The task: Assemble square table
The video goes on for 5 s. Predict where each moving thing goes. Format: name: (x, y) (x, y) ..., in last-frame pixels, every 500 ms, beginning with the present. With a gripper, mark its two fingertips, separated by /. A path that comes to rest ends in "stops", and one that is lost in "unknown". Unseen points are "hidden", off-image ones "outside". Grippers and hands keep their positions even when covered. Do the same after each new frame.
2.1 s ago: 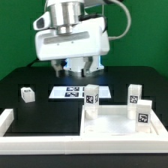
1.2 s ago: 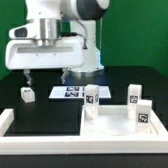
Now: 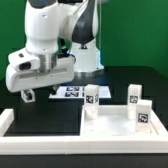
white table leg with tags: (28, 95) (28, 95) (28, 95) (28, 95) (27, 95) (26, 95) (24, 95) (26, 85) (30, 72) (33, 69) (31, 58)
gripper: (31, 99)/(50, 95) (26, 95)/(45, 90) (23, 96)/(42, 91) (17, 95)/(36, 89) (15, 96)/(35, 92) (16, 97)/(33, 94) (20, 96)/(29, 95) (20, 96)/(29, 95) (27, 68)/(37, 66) (31, 68)/(42, 67) (27, 48)/(38, 48)

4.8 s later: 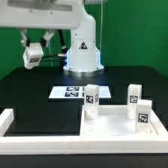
white table leg with tags: (33, 55) (36, 62) (60, 70) (61, 76) (81, 84) (83, 88) (77, 91) (78, 96) (84, 102) (87, 107) (91, 112)
gripper: (29, 47)/(40, 47) (24, 48)/(36, 49) (55, 53)/(69, 54) (49, 55)/(63, 57) (75, 67)/(88, 67) (75, 70)/(89, 70) (65, 74)/(78, 74) (67, 76)/(81, 76) (76, 84)/(90, 85) (79, 89)/(92, 89) (83, 97)/(96, 97)

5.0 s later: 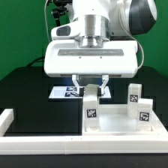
white table leg with tags: (91, 112) (93, 115) (94, 115) (96, 114) (98, 114) (98, 114) (99, 114) (97, 114) (92, 115) stops
gripper: (83, 97)/(96, 97) (87, 99)/(100, 100) (83, 100)/(105, 101) (80, 102)/(110, 103) (94, 104)/(124, 100) (93, 105)/(123, 101) (93, 105)/(123, 101) (93, 105)/(123, 102) (77, 106)/(107, 102) (76, 108)/(106, 104) (75, 109)/(100, 105)

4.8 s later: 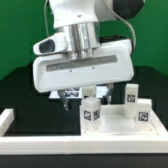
gripper: (72, 109)/(103, 105) (78, 108)/(97, 106) (81, 107)/(97, 107) (89, 105)/(96, 109) (82, 104)/(102, 108) (78, 106)/(107, 106) (86, 106)/(99, 107) (89, 105)/(99, 108) (100, 107)/(102, 111) (88, 104)/(108, 109) (77, 109)/(107, 108)

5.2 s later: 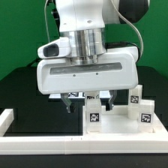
gripper: (75, 112)/(105, 110) (84, 111)/(97, 111) (87, 109)/(96, 112) (90, 109)/(92, 113) (87, 111)/(106, 115) (81, 112)/(111, 112) (87, 112)/(101, 112) (88, 109)/(95, 112) (96, 109)/(97, 114) (87, 111)/(106, 117) (78, 113)/(108, 113)

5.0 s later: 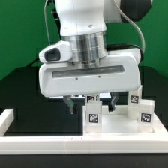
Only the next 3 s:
gripper: (78, 113)/(108, 113) (81, 113)/(103, 112) (86, 111)/(97, 114) (90, 110)/(92, 114) (93, 109)/(89, 115) (95, 109)/(88, 114) (103, 99)/(91, 108)

